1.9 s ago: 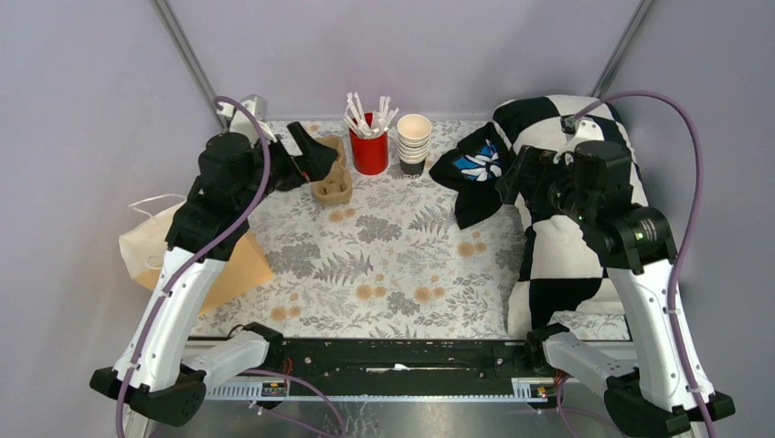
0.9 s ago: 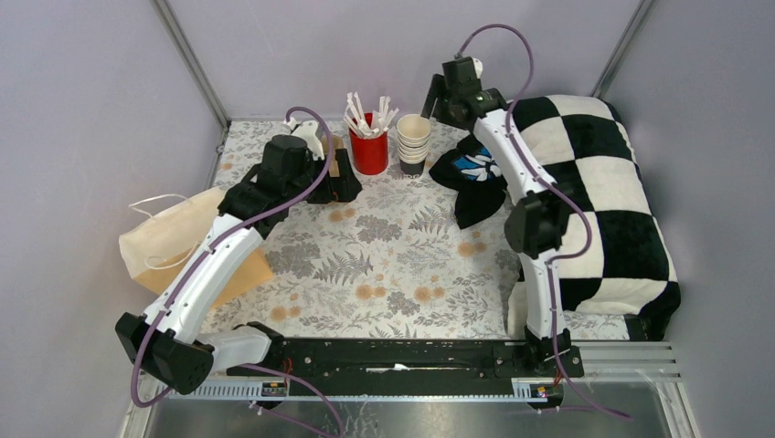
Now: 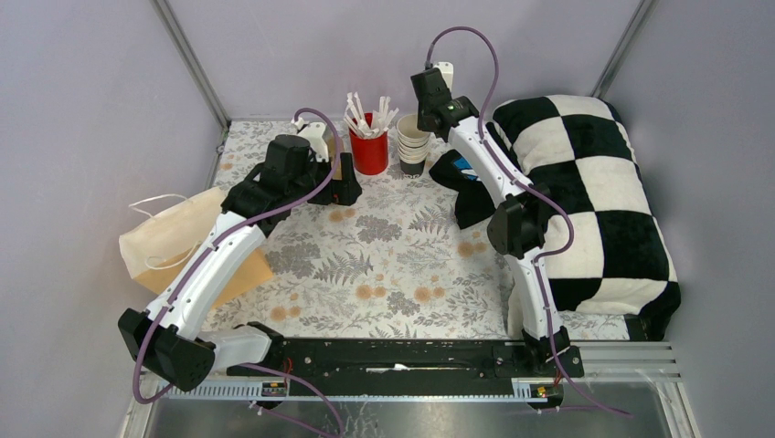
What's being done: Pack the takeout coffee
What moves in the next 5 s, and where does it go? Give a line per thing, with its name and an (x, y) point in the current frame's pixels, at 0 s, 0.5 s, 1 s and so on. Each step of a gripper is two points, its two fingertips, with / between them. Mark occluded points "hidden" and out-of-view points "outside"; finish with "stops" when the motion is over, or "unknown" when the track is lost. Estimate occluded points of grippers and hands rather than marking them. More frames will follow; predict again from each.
black paper coffee cup: (414, 134) (414, 134) (414, 134) (414, 131) (412, 124) (418, 120) (422, 158) (422, 217) (428, 268) stops
robot's left gripper: (326, 187)/(361, 189) (326, 186)/(360, 190) (325, 186)/(360, 190) (325, 185)/(359, 190) (325, 186)/(360, 191) (325, 186)/(359, 191) (325, 185)/(360, 191) (322, 181)/(357, 178) (291, 181)/(325, 172) (281, 173)/(314, 164) (284, 169)/(307, 164)
robot's right gripper: (428, 122)/(434, 123) (429, 122)/(433, 122) (429, 123)/(432, 123) (430, 120)/(430, 120) (426, 116)/(426, 116) (437, 114)/(437, 114) (446, 96)/(446, 96) (441, 190)/(441, 190) (443, 253)/(443, 253) (440, 252)/(441, 252) (430, 248)/(449, 237)

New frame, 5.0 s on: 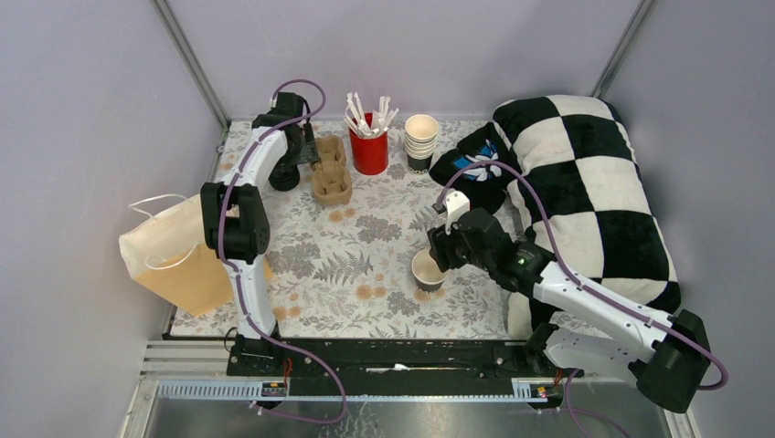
black plastic lid: (283, 171) (283, 171) (283, 171) (283, 171) (283, 171) (283, 171) (283, 172) (282, 173) (280, 161) (304, 140) (381, 172)
robot's left gripper: (283, 169)/(308, 164) (282, 165)/(298, 162) (286, 167)/(297, 164) (288, 168)/(299, 166) (289, 169)/(298, 167) (291, 169)/(296, 168) (291, 168)/(295, 168) (292, 168)/(294, 168) (289, 161)/(291, 161) (302, 140)/(304, 139) (384, 156)/(384, 155)
robot's right gripper: (430, 252)/(448, 241) (440, 235)/(464, 224) (441, 234)/(467, 223) (441, 234)/(467, 223) (441, 235)/(465, 224) (440, 236)/(464, 225) (438, 236)/(463, 225) (438, 236)/(463, 225) (437, 234)/(462, 223) (428, 225)/(459, 213) (419, 180)/(436, 183)

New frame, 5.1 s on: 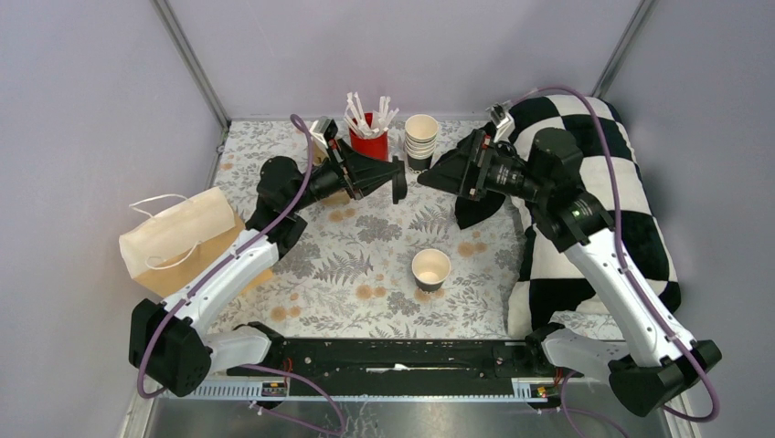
black plastic lid: (398, 180) (408, 178) (412, 180) (415, 179) (422, 199) (431, 239) (437, 267) (432, 264) stops
robot's left gripper: (398, 165)/(398, 164) (406, 164)/(405, 162) (412, 167)/(412, 165) (418, 166)/(417, 165) (420, 172)/(418, 164) (379, 225)/(396, 205) (370, 250)/(390, 233) (367, 252)/(389, 237) stops
robot's right gripper: (418, 178)/(430, 182) (412, 186)/(421, 190) (417, 176)/(423, 182) (416, 177)/(420, 183) (416, 181)/(422, 187) (416, 264)/(441, 256) (424, 270)/(451, 256) (420, 270)/(446, 257) stops

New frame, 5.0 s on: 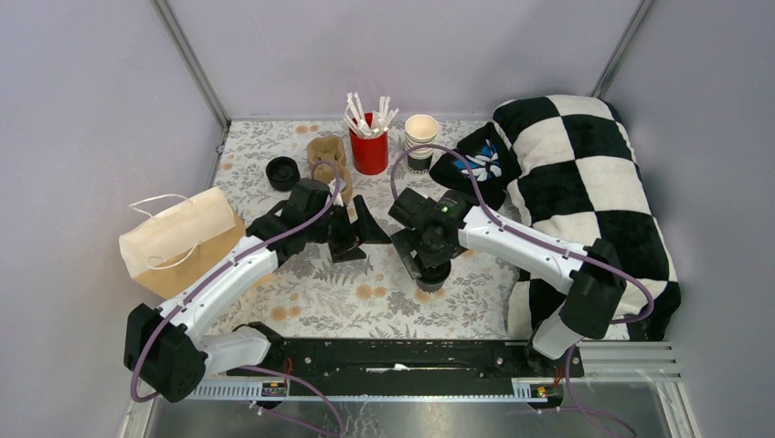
robot's left gripper: (367, 254)/(390, 240) (398, 265)/(411, 257) (405, 272)/(413, 267) (406, 272)/(414, 267) (407, 269)/(416, 263) (409, 270)/(417, 265) (409, 271)/(417, 267) (409, 271)/(416, 268) (409, 272)/(416, 269) (409, 274)/(416, 270) (406, 278)/(413, 275)
robot's right gripper: (418, 274)/(451, 256) (455, 249)/(476, 251) (448, 260)/(463, 263) (447, 263)/(459, 266) (451, 258)/(464, 262) (452, 264)/(462, 267) (450, 266)/(458, 270) (450, 266)/(458, 270) (447, 266)/(449, 267) stops

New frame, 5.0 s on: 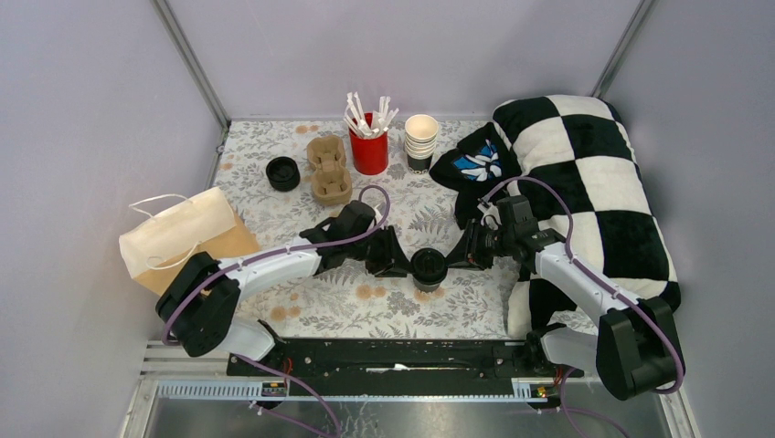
robot's left gripper: (406, 278)/(413, 275) (410, 275)/(417, 272) (414, 271)/(421, 269) (410, 270)/(420, 268) (397, 269)/(411, 267) (398, 266)/(414, 264) (401, 263)/(418, 261) (401, 263)/(430, 256) (404, 277)/(430, 270) (409, 276)/(434, 269) (410, 280)/(432, 273)
robot's right gripper: (444, 265)/(449, 267) (447, 261)/(461, 266) (447, 247)/(465, 253) (441, 257)/(460, 265) (441, 256)/(459, 264) (441, 260)/(457, 270) (442, 266)/(458, 276) (441, 254)/(458, 265) (436, 254)/(453, 266) (433, 254)/(448, 265) (433, 257)/(445, 270)

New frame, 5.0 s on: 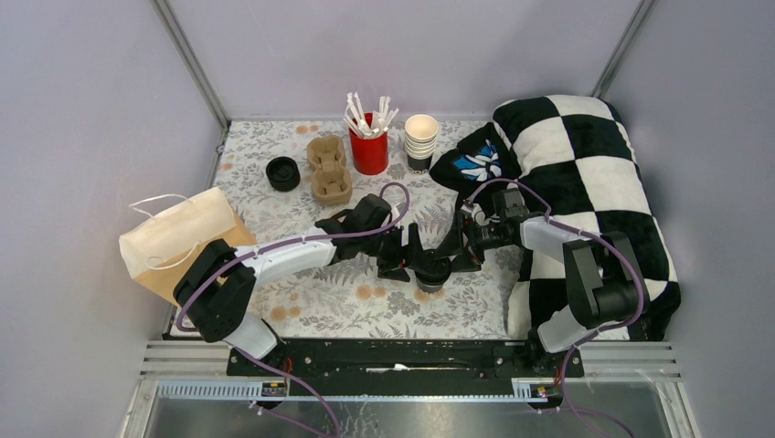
black paper coffee cup: (432, 271) (431, 271) (431, 271) (435, 274) (439, 275) (437, 273) (436, 273) (436, 273) (437, 273) (441, 272) (492, 237)
black plastic lid: (432, 265) (431, 265) (431, 265) (435, 269) (440, 270) (437, 269) (437, 269) (437, 269) (439, 268) (442, 266) (494, 231)
robot's left gripper: (410, 279)/(432, 273) (411, 281)/(429, 275) (414, 284)/(428, 277) (422, 290)/(436, 282) (434, 295)/(447, 285) (391, 314)/(421, 319) (401, 245)/(433, 253) (340, 185)/(379, 186) (332, 187)/(372, 188) (329, 185)/(368, 186) (328, 182)/(367, 182)
robot's right gripper: (433, 257)/(445, 269) (434, 258)/(444, 271) (433, 259)/(443, 272) (433, 260)/(443, 272) (434, 260)/(445, 270) (435, 257)/(453, 269) (440, 236)/(466, 241) (414, 276)/(446, 259) (418, 274)/(451, 256) (427, 271)/(454, 259) (480, 228)/(510, 227)

